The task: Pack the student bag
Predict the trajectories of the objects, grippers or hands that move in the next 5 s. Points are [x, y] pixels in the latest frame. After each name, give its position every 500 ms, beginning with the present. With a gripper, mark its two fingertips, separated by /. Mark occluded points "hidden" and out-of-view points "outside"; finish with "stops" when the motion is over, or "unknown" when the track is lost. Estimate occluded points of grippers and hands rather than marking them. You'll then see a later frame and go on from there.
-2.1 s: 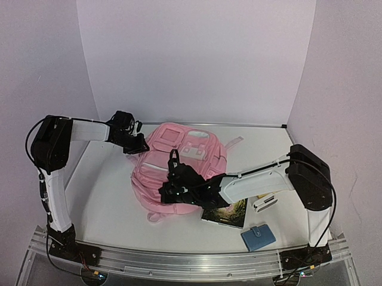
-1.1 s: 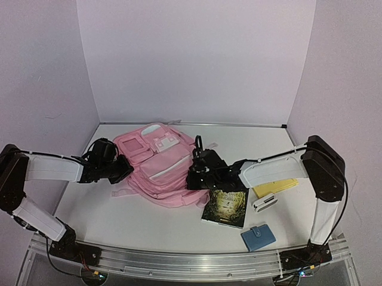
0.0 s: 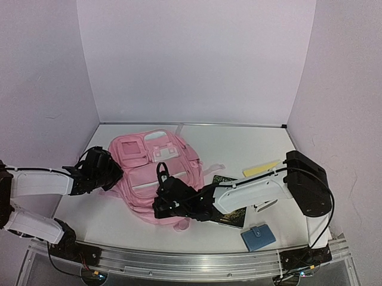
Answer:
pink backpack: [156, 175] [150, 168] [148, 169] [147, 169] [147, 169] [151, 171] [154, 173] [153, 174] [148, 175] [134, 176] [122, 177]
left gripper: [122, 173]/[121, 176] [139, 183]/[136, 187] [160, 180]/[156, 187] [181, 176]/[176, 185] [182, 174]/[176, 182] [186, 167]/[183, 172] [186, 163]/[184, 166] [180, 160]/[178, 163] [173, 156]/[172, 159] [161, 161]/[156, 164] [170, 174]/[159, 178]
right gripper: [154, 209]/[155, 212] [185, 177]/[185, 180] [190, 172]/[190, 175] [193, 169]/[193, 172] [194, 168]/[194, 171] [189, 174]/[190, 177] [177, 178]/[178, 181] [160, 180]/[161, 182] [157, 182]/[162, 189] [188, 177]/[197, 190] [229, 176]/[236, 184]

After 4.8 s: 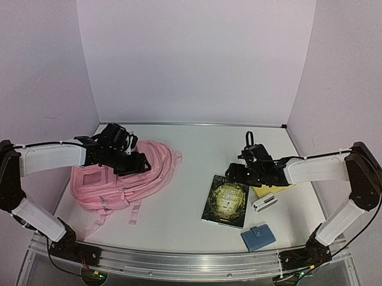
dark green book: [226, 201] [226, 201] [222, 202] [221, 199] [216, 196] [194, 205] [194, 205] [195, 206] [196, 203] [196, 193] [196, 181]
left gripper: [151, 167]/[142, 172] [199, 184]/[184, 188] [209, 188]/[197, 194] [212, 187]/[202, 195] [210, 177]/[201, 185] [205, 170]/[193, 177] [185, 192]/[171, 199] [186, 199]/[173, 206] [188, 198]/[176, 205] [186, 189]/[176, 196] [184, 177]/[177, 184]
right gripper: [226, 173]/[230, 181] [235, 181]/[245, 189] [229, 184]/[242, 191] [226, 181]/[239, 190] [220, 180]/[233, 188] [199, 186]/[213, 194] [200, 187]/[213, 194] [201, 194]/[214, 200] [202, 190]/[215, 197] [205, 181]/[217, 188] [208, 170]/[220, 177]

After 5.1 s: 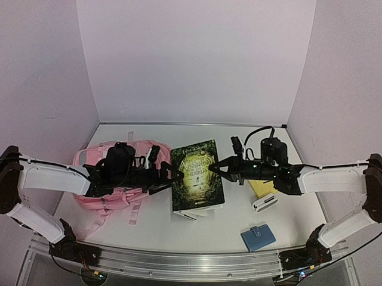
dark green book: [196, 178] [191, 183] [185, 188] [186, 196] [188, 205] [192, 199] [228, 158] [235, 164] [235, 164] [236, 164] [232, 161]
left gripper: [183, 175]/[177, 182] [179, 180]/[174, 186] [174, 186]/[170, 189] [176, 192]/[172, 194] [180, 198]/[176, 200] [182, 188]/[179, 190] [170, 146]/[167, 160] [174, 157]/[169, 170] [168, 152]/[164, 164] [164, 154]/[159, 163] [162, 156]/[158, 160]
right gripper: [209, 167]/[220, 175] [208, 162]/[221, 171] [207, 157]/[222, 166] [204, 158]/[218, 162] [201, 179]/[209, 181] [203, 178]/[208, 181] [238, 146]/[244, 151] [244, 153]/[249, 157] [245, 154]/[250, 158] [246, 154]/[251, 158] [244, 151]/[250, 156]

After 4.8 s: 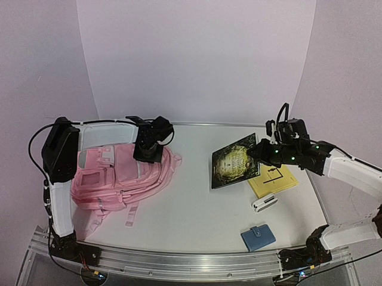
pink backpack: [121, 177] [138, 178] [150, 179] [150, 179] [146, 179] [135, 176] [124, 172] [118, 171] stops
dark green book: [235, 162] [224, 158] [205, 159] [173, 168] [154, 173] hidden hidden hidden hidden hidden hidden
yellow book: [270, 179] [270, 179] [270, 179] [270, 179] [270, 179] [270, 179] [270, 179] [268, 179] [258, 179] [222, 180] [201, 181]
left gripper: [160, 159]/[156, 163] [165, 151]/[162, 154] [169, 147]/[167, 149] [172, 147]/[171, 149] [169, 146]/[166, 150] [156, 146]/[149, 152] [144, 146]/[132, 154] [138, 146]/[123, 155] [143, 151]/[128, 160] [158, 164]/[144, 172] [176, 172]/[164, 180]
right gripper: [247, 152]/[252, 157] [240, 150]/[246, 155] [224, 153]/[229, 159] [192, 166]/[197, 172] [187, 172]/[193, 179] [221, 168]/[231, 177] [255, 164]/[269, 174] [275, 164]/[290, 173] [268, 168]/[282, 175] [234, 169]/[249, 175] [216, 169]/[230, 175]

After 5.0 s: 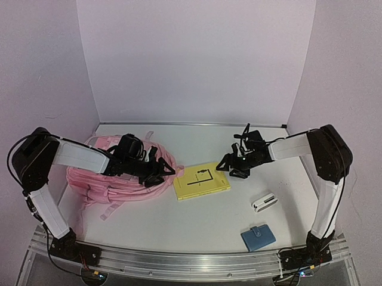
yellow book: [201, 181] [207, 181] [209, 181] [210, 181] [212, 180] [216, 179] [218, 176] [203, 169] [184, 170] [184, 168] [184, 165]
left gripper: [175, 172]/[164, 181] [188, 173]/[175, 179] [195, 184]/[181, 188] [200, 189]/[186, 195] [204, 190]/[189, 196] [206, 185]/[191, 189] [208, 174]/[193, 179] [198, 164]/[185, 170] [178, 171]/[166, 177] [171, 169]/[159, 176] [170, 159]/[163, 166]
right gripper: [216, 169]/[230, 175] [217, 169]/[232, 175] [220, 170]/[234, 177] [222, 173]/[236, 180] [226, 176]/[239, 183] [231, 182]/[244, 189] [232, 185]/[244, 193] [215, 182]/[227, 190] [197, 183]/[209, 190] [194, 183]/[207, 190] [194, 181]/[207, 188]

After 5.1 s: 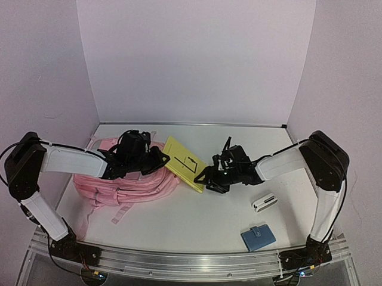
pink backpack: [127, 172] [127, 172] [127, 172] [127, 172] [127, 172] [127, 172] [126, 172] [129, 173] [142, 176] [146, 177] [147, 178]
yellow book: [184, 164] [186, 145] [196, 139] [211, 142] [237, 145] [241, 148] [239, 149] [225, 153] [194, 164] [168, 170] [150, 171]
left gripper: [169, 158]/[163, 165] [165, 141]/[160, 147] [171, 135]/[165, 142] [173, 144]/[161, 154] [185, 158]/[182, 172] [175, 161]/[171, 172] [168, 163]/[164, 170] [162, 158]/[159, 161] [159, 145]/[156, 149] stops
right gripper: [194, 181]/[207, 188] [201, 149]/[214, 163] [205, 144]/[214, 152] [218, 144]/[226, 153] [240, 145]/[246, 153] [244, 149]/[249, 156] [242, 149]/[248, 156] [230, 152]/[237, 159] [202, 163]/[209, 169] [173, 167]/[181, 173] [159, 168]/[166, 174]

